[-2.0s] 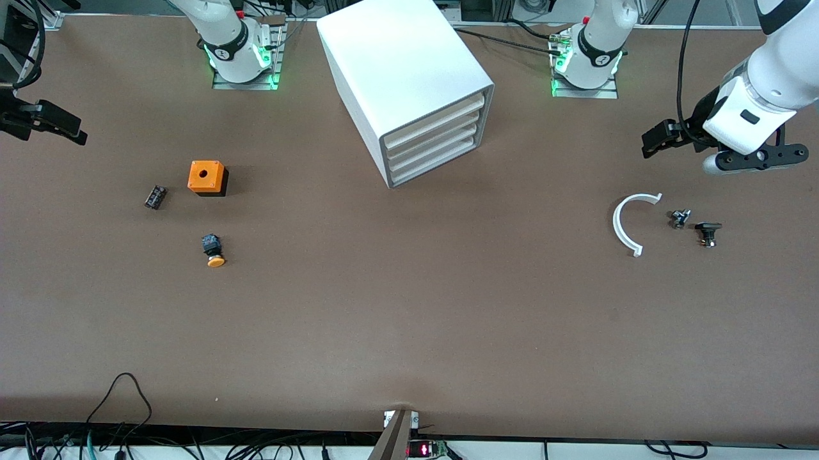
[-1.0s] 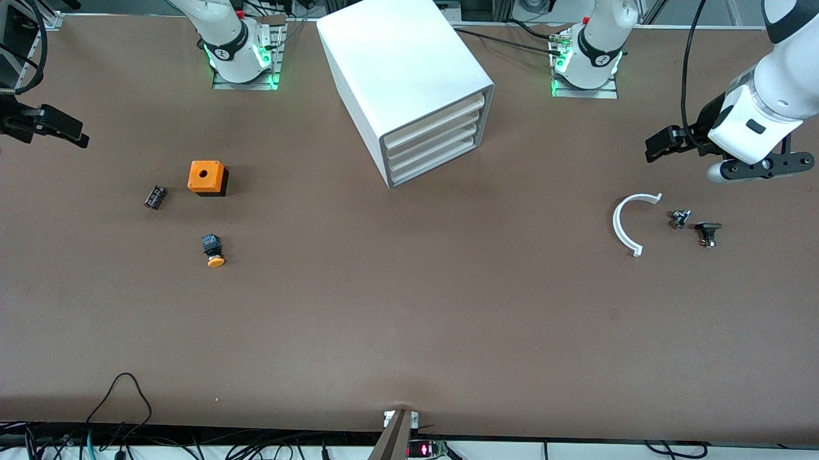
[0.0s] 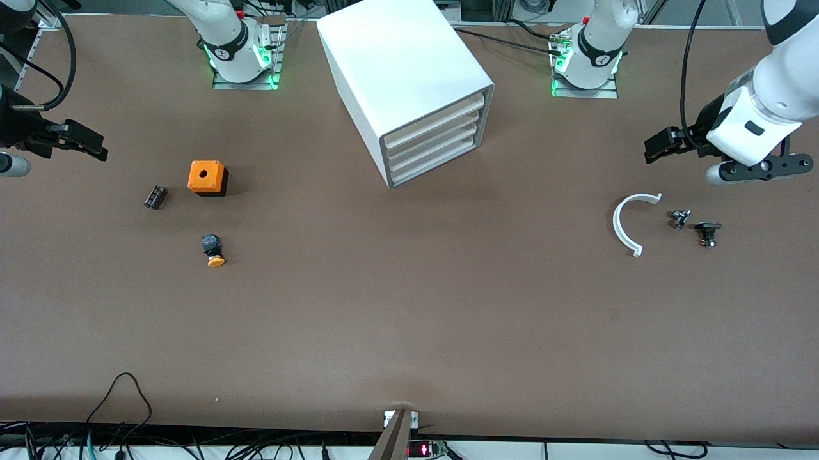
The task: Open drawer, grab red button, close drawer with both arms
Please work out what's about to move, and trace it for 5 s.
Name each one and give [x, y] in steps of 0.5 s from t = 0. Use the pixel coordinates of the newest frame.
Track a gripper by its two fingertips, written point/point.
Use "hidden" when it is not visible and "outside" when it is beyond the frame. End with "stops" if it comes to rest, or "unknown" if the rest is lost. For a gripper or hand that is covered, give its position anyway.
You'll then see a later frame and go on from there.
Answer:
white drawer: [417, 87] [417, 87] [417, 87] [417, 87] [417, 87] [422, 97] [438, 129] [452, 156] stops
robot's left gripper: [648, 159]/[695, 153] [603, 168]/[644, 168] [534, 163]/[561, 168] [464, 136]/[489, 146] [451, 124]/[473, 135] [448, 125]/[460, 132] [471, 162]/[478, 165] [490, 185]/[499, 189] [510, 200]/[536, 212] [616, 203]/[646, 214] [688, 160]/[732, 174]
robot's right gripper: [52, 153]/[103, 156] [55, 156]/[105, 159] [106, 187]/[155, 183] [179, 198]/[225, 187] [253, 183]/[295, 162] [287, 178]/[326, 154] [310, 174]/[347, 147] [380, 193]/[403, 157] [428, 187]/[426, 148] [443, 179]/[433, 144] [443, 187]/[433, 154]

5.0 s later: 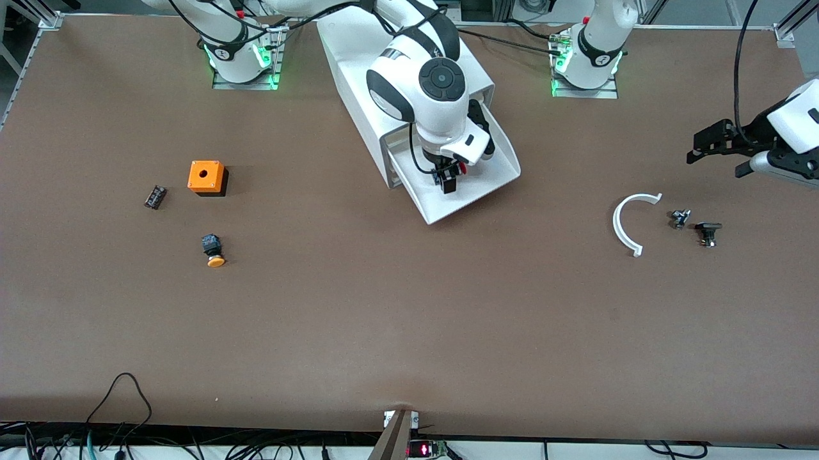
white drawer: [452, 156] [452, 156] [452, 156] [452, 156] [452, 156] [452, 156] [452, 156] [452, 156] [452, 156] [452, 156] [441, 140]
red push button: [448, 171] [448, 171] [448, 171] [451, 175] [452, 179] [454, 182] [415, 205] [351, 242] [293, 259] [266, 260] [258, 255]
robot's left gripper: [690, 160]/[735, 173] [685, 161]/[733, 169] [684, 158]/[732, 165] [683, 157]/[732, 165] [680, 157]/[729, 165] [680, 157]/[729, 166] [679, 161]/[728, 170] [656, 170]/[705, 177] [569, 214]/[610, 216] [506, 219]/[542, 215] [470, 196]/[503, 189]
robot's right gripper: [443, 188]/[433, 154] [442, 192]/[431, 159] [443, 193]/[434, 166] [446, 192]/[439, 171] [449, 188]/[444, 174] [452, 191]/[449, 176] [410, 222]/[414, 207] [322, 255]/[335, 242] [285, 254]/[301, 247] [255, 257]/[270, 252] [244, 251]/[259, 247]

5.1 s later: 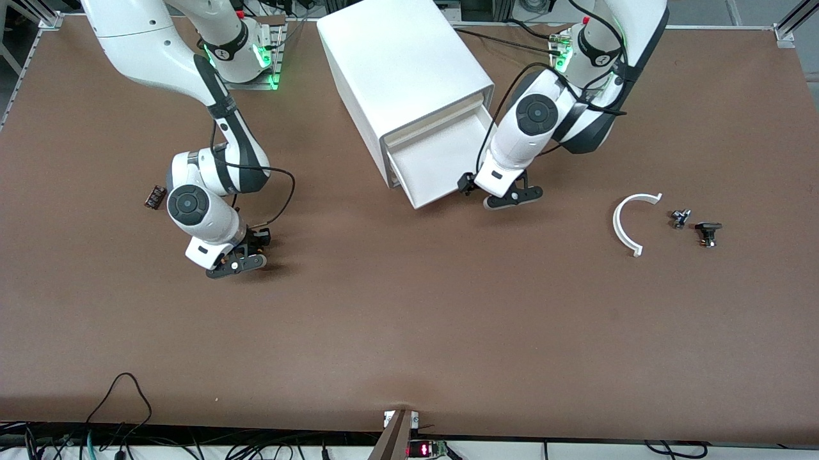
white drawer: [439, 137] [428, 113] [418, 89] stops
robot's left gripper: [467, 191]/[499, 184] [444, 157]/[477, 154] [443, 150]/[475, 149] [478, 190]/[512, 188] [584, 217]/[622, 210] [657, 178]/[698, 165] [664, 183]/[706, 168] [672, 195]/[720, 185] [680, 192]/[729, 187] [675, 187]/[725, 182] [675, 186]/[725, 182]
robot's right gripper: [243, 251]/[258, 248] [222, 246]/[259, 239] [202, 229]/[244, 224] [128, 228]/[178, 227] [57, 193]/[108, 200] [49, 171]/[101, 177] [43, 156]/[96, 161] [52, 165]/[104, 169] stops

